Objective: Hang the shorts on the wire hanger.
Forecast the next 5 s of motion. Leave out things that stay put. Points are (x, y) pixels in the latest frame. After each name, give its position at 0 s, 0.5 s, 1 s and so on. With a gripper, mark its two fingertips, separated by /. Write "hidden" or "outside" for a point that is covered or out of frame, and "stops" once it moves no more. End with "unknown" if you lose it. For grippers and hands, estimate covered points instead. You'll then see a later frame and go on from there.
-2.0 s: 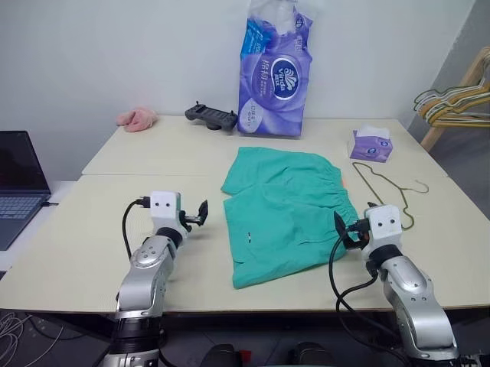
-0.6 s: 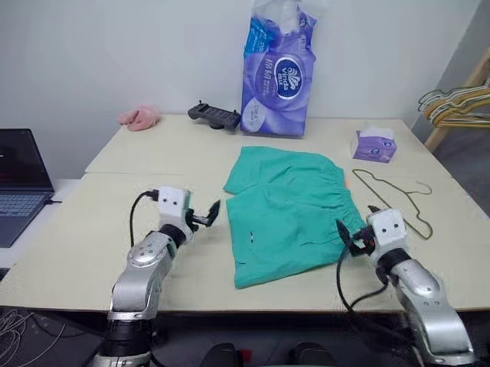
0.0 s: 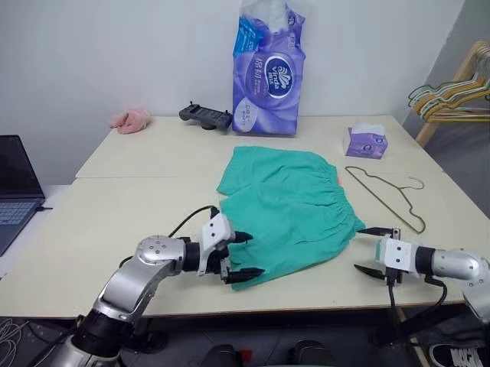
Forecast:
green shorts: (282, 213) (282, 212) (281, 213) (281, 209) (256, 249) (256, 70) (248, 40) (245, 28) (241, 15) (228, 150) (227, 205)
olive green wire hanger: (392, 196) (391, 196) (389, 197) (389, 197) (403, 198) (396, 192) (396, 191) (400, 193) (404, 196) (397, 196) (398, 200)
left gripper: (265, 271)/(253, 237) (268, 289)/(262, 256) (269, 281)/(263, 256) (261, 267)/(260, 259) (170, 327)/(165, 320) (164, 56)/(160, 53) outside outside outside (151, 230)/(149, 226) (151, 256)/(149, 252)
right gripper: (354, 265)/(357, 231) (350, 241)/(353, 212) (345, 237)/(344, 219) (345, 228)/(345, 224) (324, 291)/(322, 284) (310, 85)/(311, 80) outside outside outside (279, 196)/(279, 191) (280, 240)/(280, 235)

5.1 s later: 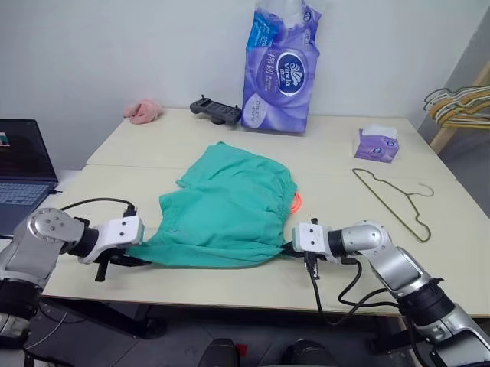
green shorts: (227, 212) (229, 236) (237, 241) (236, 244) (236, 247) (232, 247) (230, 247) (228, 247) (225, 248) (222, 249) (219, 251)
olive green wire hanger: (399, 200) (399, 200) (399, 200) (399, 197) (401, 196) (397, 193) (394, 191) (390, 190) (386, 188) (381, 186) (375, 183)
left gripper: (152, 263)/(149, 258) (150, 297)/(149, 292) (146, 302)/(144, 297) (145, 313)/(146, 292) (145, 323)/(151, 290) (187, 264)/(191, 230) (217, 242)/(211, 216) (247, 220)/(232, 202) (273, 208)/(256, 189) (305, 210)/(289, 184) (325, 212)/(308, 183)
right gripper: (280, 251)/(280, 246) (296, 271)/(295, 267) (305, 300)/(305, 294) (316, 314)/(313, 291) (331, 328)/(322, 290) (301, 256)/(307, 223) (293, 237)/(305, 211) (285, 219)/(303, 200) (306, 208)/(326, 194) (360, 210)/(382, 200) (391, 208)/(415, 201)

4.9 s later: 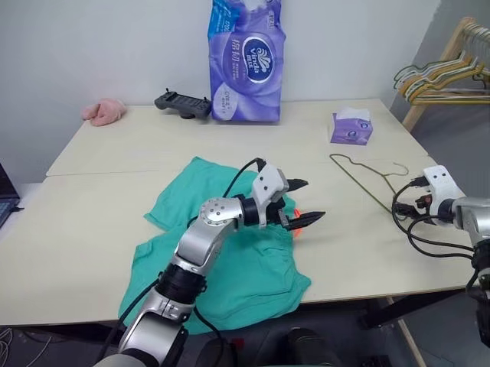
olive green wire hanger: (375, 183) (377, 183) (375, 185) (367, 178) (349, 119) (317, 123) (288, 125) (283, 127) (283, 131) (279, 145) (287, 150)
left gripper: (326, 213)/(309, 183) (322, 212)/(305, 182) (320, 210)/(302, 180) (300, 192)/(282, 164) (281, 146)/(262, 122) (271, 156)/(257, 129) (268, 168)/(258, 145) (257, 172)/(253, 158) (250, 163)/(249, 158) (239, 151)/(239, 146) (247, 151)/(247, 146)
right gripper: (391, 208)/(416, 200) (388, 209)/(413, 203) (396, 208)/(407, 206) (403, 201)/(404, 195) (400, 122)/(403, 118) (369, 103)/(370, 99) (341, 95)/(342, 91) (334, 101)/(336, 92) (331, 124)/(335, 107) (332, 153)/(341, 113) (322, 170)/(332, 136)

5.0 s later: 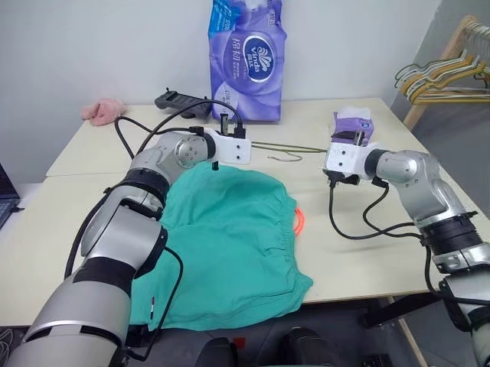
olive green wire hanger: (287, 150) (288, 150) (300, 160) (330, 187) (361, 213) (371, 269) (369, 284) (371, 280) (350, 270) (335, 269) (328, 252)
left gripper: (247, 151)/(247, 146) (248, 151)/(248, 146) (248, 163)/(247, 152) (247, 191)/(243, 170) (246, 218)/(239, 189) (259, 258)/(252, 222) (260, 256)/(249, 223) (262, 256)/(250, 223) (261, 251)/(249, 218) (258, 249)/(246, 217) (257, 247)/(245, 216)
right gripper: (322, 170)/(332, 136) (327, 160)/(332, 146) (336, 176)/(339, 172) (354, 227)/(357, 223) (372, 278)/(375, 274) (393, 349)/(396, 344) (393, 364)/(395, 360) (392, 357)/(394, 353) (368, 349)/(371, 345) (353, 346)/(355, 341) (340, 319)/(342, 315)

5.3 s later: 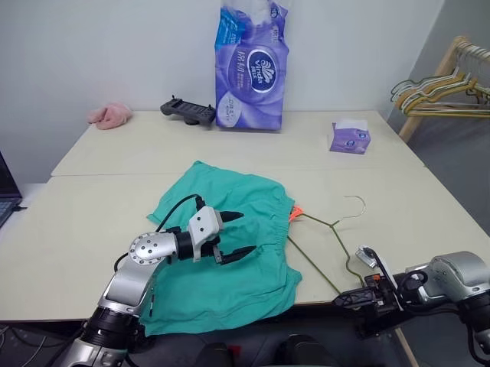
green shorts: (218, 252) (207, 252) (205, 253) (211, 253) (216, 251) (218, 248) (216, 241) (210, 236) (205, 235) stops
olive green wire hanger: (323, 242) (310, 231) (308, 230) (307, 223) (302, 215) (305, 204) (298, 181) (279, 160) (262, 152) (255, 150) (254, 148)
left gripper: (256, 246)/(244, 215) (254, 239)/(240, 209) (240, 228)/(221, 204) (232, 228)/(212, 208) (233, 232)/(213, 211) (231, 220)/(212, 197) (232, 183)/(219, 155) (240, 171)/(239, 140) (237, 166)/(239, 142) (233, 164)/(233, 153) (231, 163)/(230, 158)
right gripper: (332, 303)/(335, 299) (318, 288)/(320, 285) (318, 289)/(321, 286) (323, 284)/(325, 280) (319, 273)/(321, 270) (321, 259)/(324, 256) (320, 228)/(322, 224) (317, 188)/(319, 184) (312, 170)/(313, 165) (309, 167)/(310, 162) (312, 175)/(316, 152)

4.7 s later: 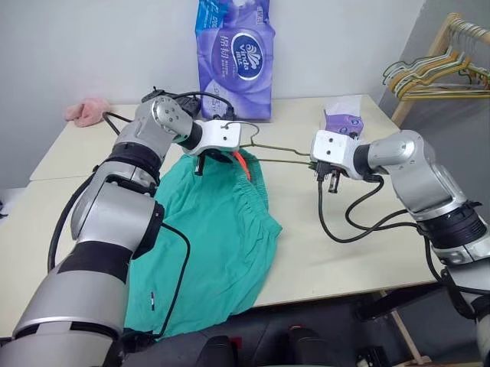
green shorts: (201, 236) (201, 235) (198, 235) (198, 235) (212, 232) (235, 229) (256, 229) (263, 231) (266, 232) (266, 232) (260, 229)
olive green wire hanger: (254, 150) (253, 148) (237, 144) (234, 142) (234, 141) (234, 139) (234, 143) (231, 160) (235, 161) (235, 178) (240, 180)
left gripper: (234, 162)/(233, 157) (230, 163)/(229, 158) (218, 165)/(217, 161) (215, 165)/(214, 162) (218, 166)/(217, 163) (224, 168)/(223, 165) (229, 179)/(228, 176) (219, 189)/(217, 186) (223, 190)/(221, 187) (214, 199)/(213, 196) (217, 191)/(216, 187)
right gripper: (309, 167)/(310, 162) (315, 180)/(319, 145) (287, 207)/(303, 190) (255, 224)/(267, 219) (263, 216)/(269, 213) (297, 196)/(300, 192) (318, 179)/(320, 175) (313, 189)/(316, 185) (314, 186)/(317, 182) (315, 181)/(317, 177) (291, 174)/(294, 168)

